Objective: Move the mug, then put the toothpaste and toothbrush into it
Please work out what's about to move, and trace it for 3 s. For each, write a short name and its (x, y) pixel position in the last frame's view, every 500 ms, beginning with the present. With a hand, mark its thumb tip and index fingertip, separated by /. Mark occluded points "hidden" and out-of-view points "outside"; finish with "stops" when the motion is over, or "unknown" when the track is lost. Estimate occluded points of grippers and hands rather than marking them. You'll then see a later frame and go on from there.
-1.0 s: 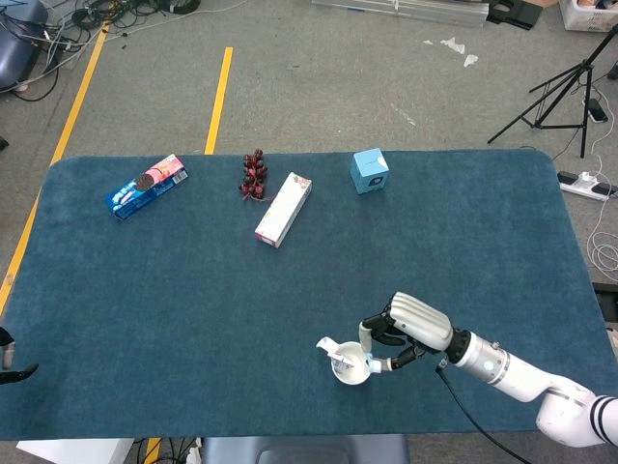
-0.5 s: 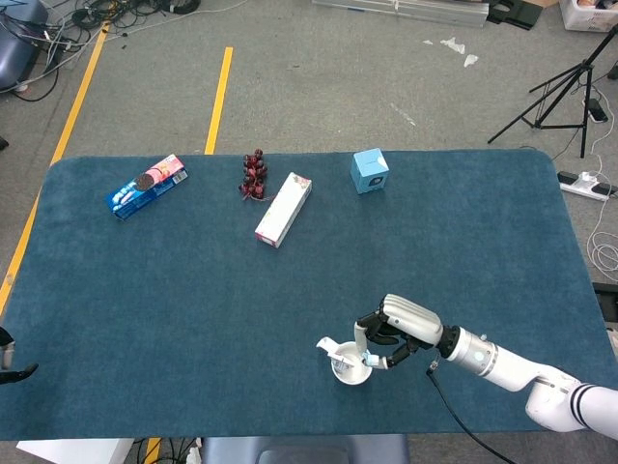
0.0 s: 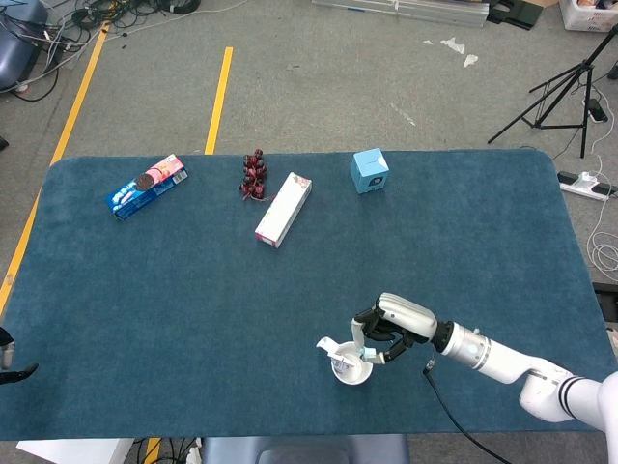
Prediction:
light blue toothbrush: (362, 358) (361, 353) (352, 354) stops
left robot hand: (37, 365)/(7, 367) (36, 365)/(5, 366) (36, 365)/(5, 366) (36, 365)/(6, 367) (40, 365)/(13, 365) (52, 355)/(27, 353) (60, 349)/(36, 347)
right robot hand: (362, 357)/(360, 350) (359, 353)/(357, 344) (359, 354)/(350, 343) (368, 352)/(355, 340) (394, 339)/(383, 324) (452, 327)/(447, 309) (480, 327)/(477, 308)

